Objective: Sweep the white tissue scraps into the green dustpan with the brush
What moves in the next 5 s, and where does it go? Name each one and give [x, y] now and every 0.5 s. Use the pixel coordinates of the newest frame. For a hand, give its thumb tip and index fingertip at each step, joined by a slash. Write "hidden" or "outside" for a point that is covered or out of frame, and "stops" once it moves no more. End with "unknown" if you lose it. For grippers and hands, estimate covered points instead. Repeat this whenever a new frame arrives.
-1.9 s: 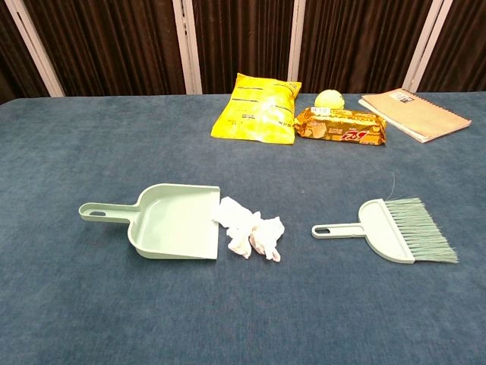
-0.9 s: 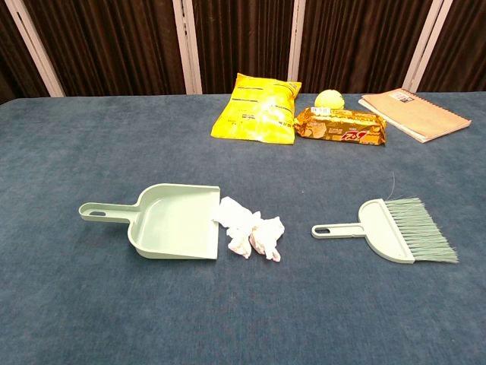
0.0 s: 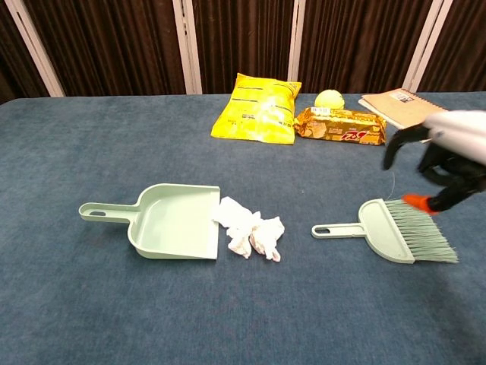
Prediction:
green hand brush: [395, 231] [395, 231] [395, 231] [394, 232] [387, 234] [375, 221] [376, 217] [378, 214] [381, 212] stops
left robot hand: outside outside outside outside outside outside [41, 204]/[64, 164] [68, 211]/[90, 175] [90, 211]/[108, 185] [99, 219]/[113, 196] [103, 228]/[112, 208]
right robot hand: [404, 198]/[387, 167] [358, 223]/[346, 195] [348, 238]/[337, 212] [350, 244]/[342, 223] [343, 241]/[340, 224] [338, 216]/[335, 198] [343, 207]/[340, 189] [348, 202]/[344, 182] [353, 199]/[349, 180] [353, 203]/[349, 184] [352, 205]/[348, 186]

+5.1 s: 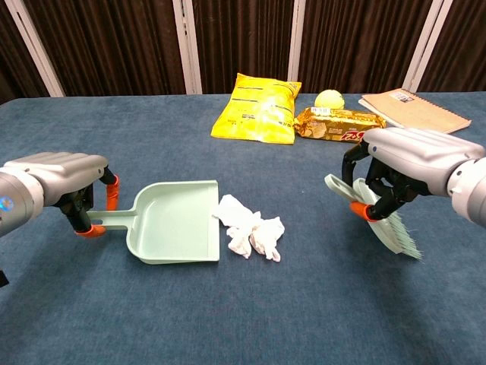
green hand brush: [381, 216] [364, 217] [333, 218] [277, 223] [262, 194] [290, 209] [266, 206] [227, 161] [292, 166] [253, 231] [242, 190]
green dustpan: [166, 222] [167, 224] [175, 225] [195, 227] [204, 229] [204, 229] [205, 231] [207, 231] [204, 230] [208, 233] [210, 230]
white tissue scraps: [249, 228] [249, 228] [250, 229] [254, 230] [252, 229] [270, 224] [261, 226] [221, 229] [219, 228] [211, 236] [210, 224]
left robot hand: [103, 230]/[111, 211] [103, 226]/[111, 207] [111, 225]/[118, 207] [131, 230]/[138, 212] [141, 231]/[147, 213] [141, 231]/[147, 213] [142, 236]/[148, 218] [144, 234]/[150, 216] [141, 233]/[146, 214] [145, 237]/[151, 218] [147, 234]/[153, 216]
right robot hand: [352, 205]/[347, 186] [337, 203]/[333, 184] [308, 204]/[304, 183] [254, 205]/[250, 181] [245, 169]/[241, 151] [272, 185]/[268, 167] [246, 188]/[242, 165] [216, 135]/[214, 118] [280, 142]/[276, 125] [235, 206]/[231, 187] [231, 163]/[227, 146]

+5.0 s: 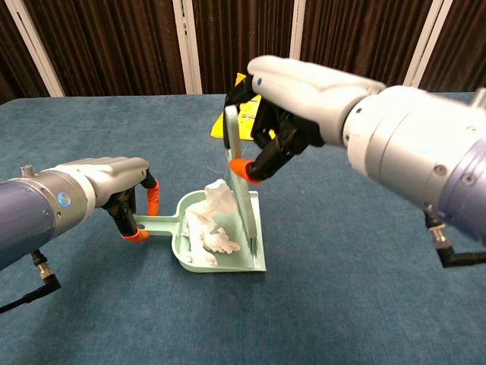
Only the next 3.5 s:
green hand brush: [242, 190] [274, 152] [297, 149] [346, 142] [365, 161] [333, 209] stops
left robot hand: [147, 234]/[153, 216] [146, 240]/[150, 214] [131, 224]/[145, 179] [92, 189]/[113, 129] [36, 177]/[65, 85] [0, 171]/[24, 62] outside outside
right robot hand: [231, 163]/[227, 146] [268, 129]/[264, 112] [296, 126]/[292, 109] [358, 117]/[350, 90] [397, 129]/[372, 76] [428, 140]/[396, 72] [482, 157]/[454, 79] outside

